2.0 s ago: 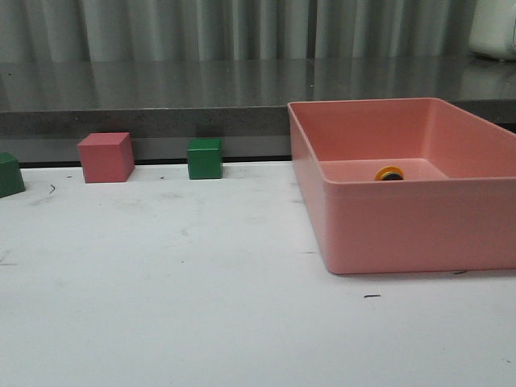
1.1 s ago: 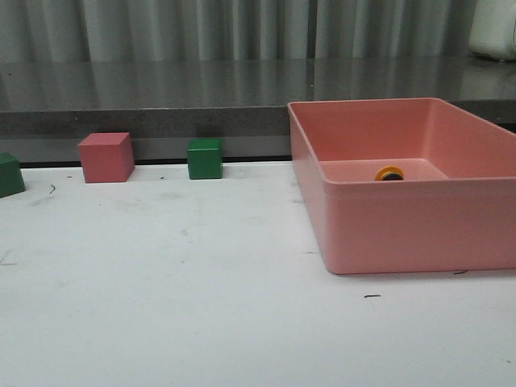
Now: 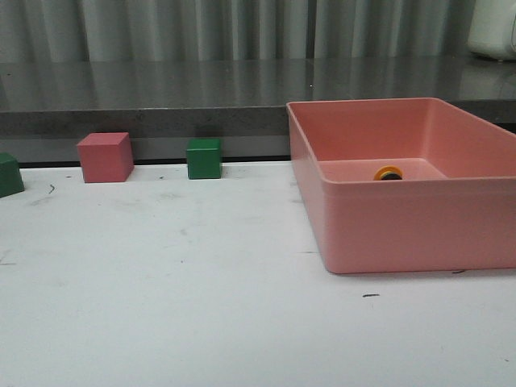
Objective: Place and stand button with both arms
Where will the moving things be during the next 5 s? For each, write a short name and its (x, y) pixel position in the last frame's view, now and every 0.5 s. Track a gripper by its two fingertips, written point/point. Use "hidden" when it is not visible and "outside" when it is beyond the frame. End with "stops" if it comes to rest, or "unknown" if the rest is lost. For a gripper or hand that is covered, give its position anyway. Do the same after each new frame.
yellow-capped push button: (398, 193) (398, 193) (398, 193) (398, 193) (398, 193) (399, 194) (401, 184) (351, 89) (260, 131) (155, 224) (149, 235)
robot's right gripper: outside outside outside (443, 39)/(507, 50) (382, 132)/(439, 140) (369, 188)/(419, 195) (382, 193)/(411, 196) (346, 78)/(376, 82) (143, 117)/(181, 120) (117, 228)/(154, 226) (119, 239)/(162, 235)

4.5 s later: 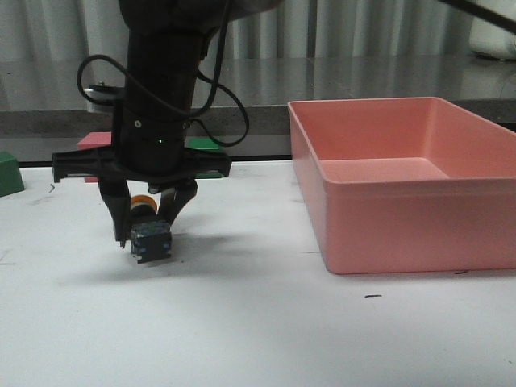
yellow-capped push button: (148, 230) (149, 235) (150, 241) stops
robot's left gripper: outside outside outside outside outside outside outside outside outside/(54, 50) (86, 171)/(159, 167) (113, 224)/(184, 221)
robot's right gripper: (119, 233)/(156, 230) (118, 238)/(162, 234) (110, 96)/(122, 97) outside (513, 3)/(513, 3) outside stops

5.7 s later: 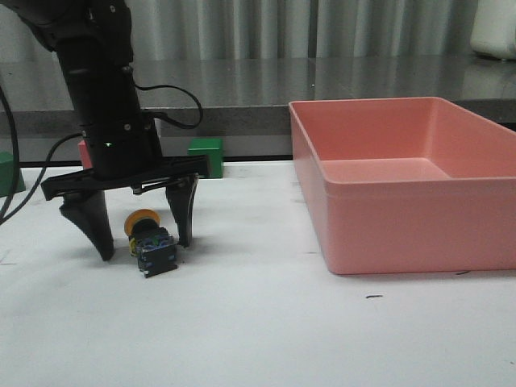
yellow-capped push button: (150, 244) (144, 242) (113, 187) (116, 167) (107, 183) (109, 198) (116, 211) (113, 222) stops
robot's left gripper: (119, 259)/(180, 250) (132, 247)/(164, 243) (105, 191)/(136, 192) (116, 164)/(143, 168) (108, 183)/(132, 191) (125, 197)/(147, 205) (124, 213)/(147, 222) (113, 229)/(144, 243) (100, 174)/(140, 184) outside outside

